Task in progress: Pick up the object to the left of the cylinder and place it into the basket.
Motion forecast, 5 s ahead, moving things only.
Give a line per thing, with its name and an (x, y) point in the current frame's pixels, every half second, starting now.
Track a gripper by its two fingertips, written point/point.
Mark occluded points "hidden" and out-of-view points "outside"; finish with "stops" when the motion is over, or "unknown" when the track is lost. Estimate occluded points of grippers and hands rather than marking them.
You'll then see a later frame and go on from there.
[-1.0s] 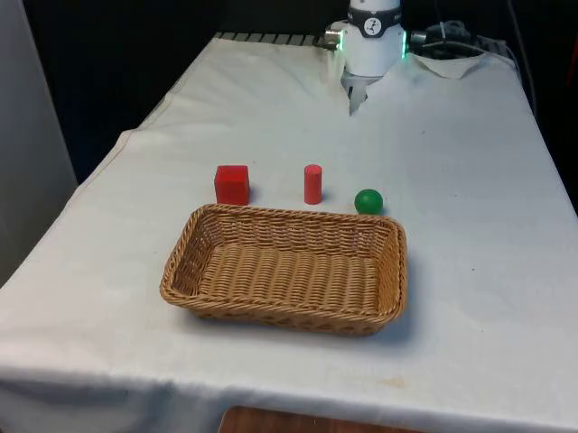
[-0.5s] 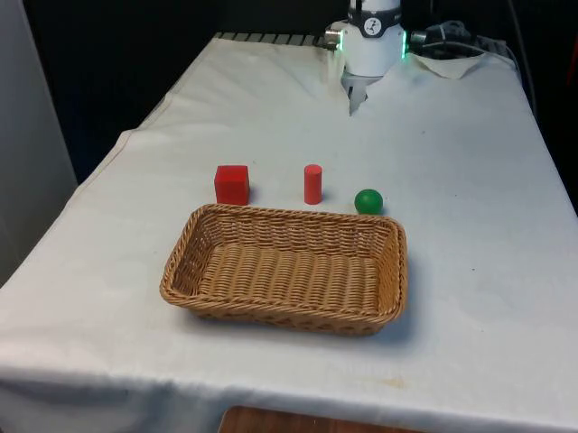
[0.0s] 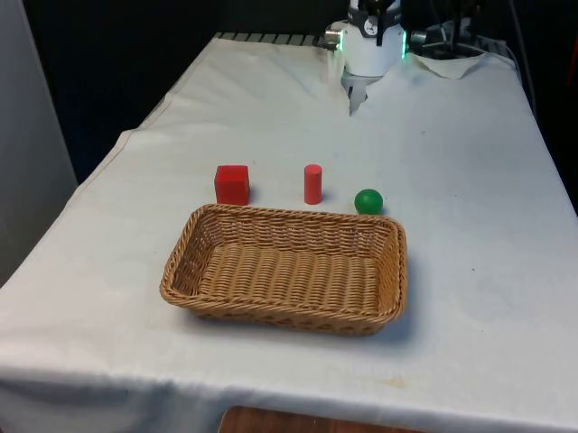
black two-finger gripper: (379, 45)/(452, 49) (380, 75)/(453, 78) (379, 102)/(451, 106) (366, 127)/(433, 133) (360, 148)/(426, 154) (357, 169)/(421, 174) (352, 183)/(415, 188) (347, 193)/(409, 199) (345, 204)/(406, 211) (356, 215)/(392, 218) (359, 211)/(390, 214)

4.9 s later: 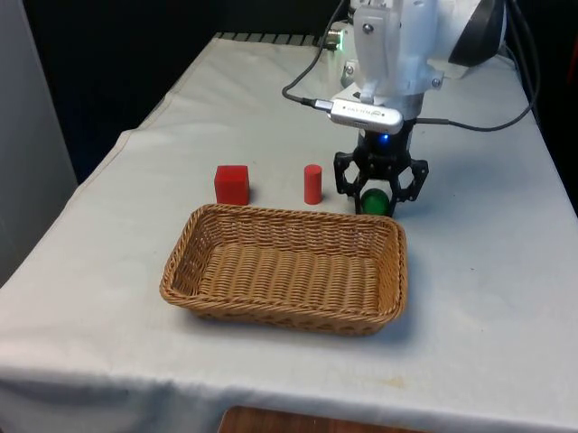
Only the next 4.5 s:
green ball: (375, 202) (379, 178) (369, 176) (355, 182) (326, 198) (305, 226) (301, 245) (292, 272) (291, 277) (291, 277)
black two-finger gripper: (359, 216)/(389, 219) (362, 193)/(394, 196) (351, 193)/(386, 196) (335, 199)/(371, 203) (305, 216)/(343, 221) (284, 243)/(321, 250) (278, 260)/(317, 267) (265, 247)/(338, 260) (265, 224)/(341, 236) (268, 189)/(345, 199)

